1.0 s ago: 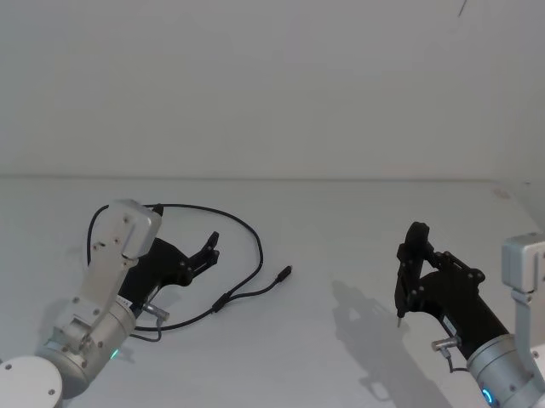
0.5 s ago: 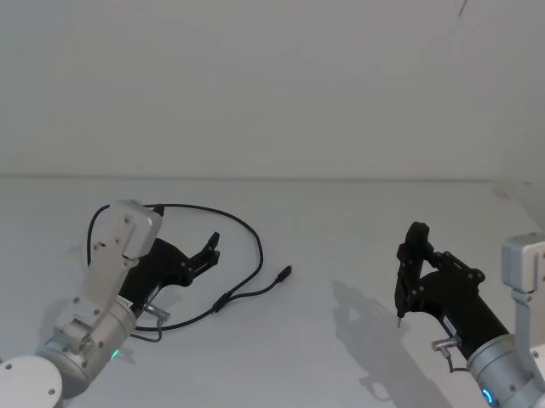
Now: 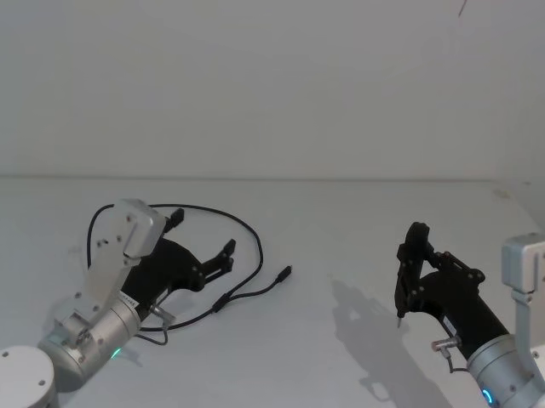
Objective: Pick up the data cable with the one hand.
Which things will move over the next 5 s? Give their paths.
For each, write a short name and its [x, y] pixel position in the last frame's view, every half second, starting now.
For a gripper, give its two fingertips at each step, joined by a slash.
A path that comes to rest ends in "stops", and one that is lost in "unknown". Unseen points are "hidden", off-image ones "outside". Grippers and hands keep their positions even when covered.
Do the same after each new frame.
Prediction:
left gripper: [181, 210]/[233, 241] [207, 237]/[251, 271] [223, 274]/[257, 312] [223, 289]/[253, 327] [222, 292]/[251, 332] [220, 295]/[249, 336] [220, 298]/[247, 338] [226, 298]/[246, 327] [232, 298]/[244, 316] [235, 299]/[240, 308] [239, 287]/[241, 294]

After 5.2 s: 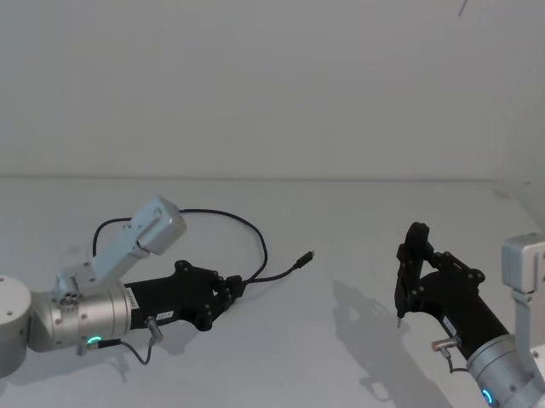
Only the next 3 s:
black test pen: [408, 274] [390, 253] [365, 223] [354, 208] [346, 205] stops
right gripper: [414, 229]/[423, 226] [400, 206]/[410, 204] [381, 175]/[392, 174] [373, 161]/[384, 160] [364, 159]/[374, 158] [358, 160]/[368, 159] [363, 159]/[373, 158]

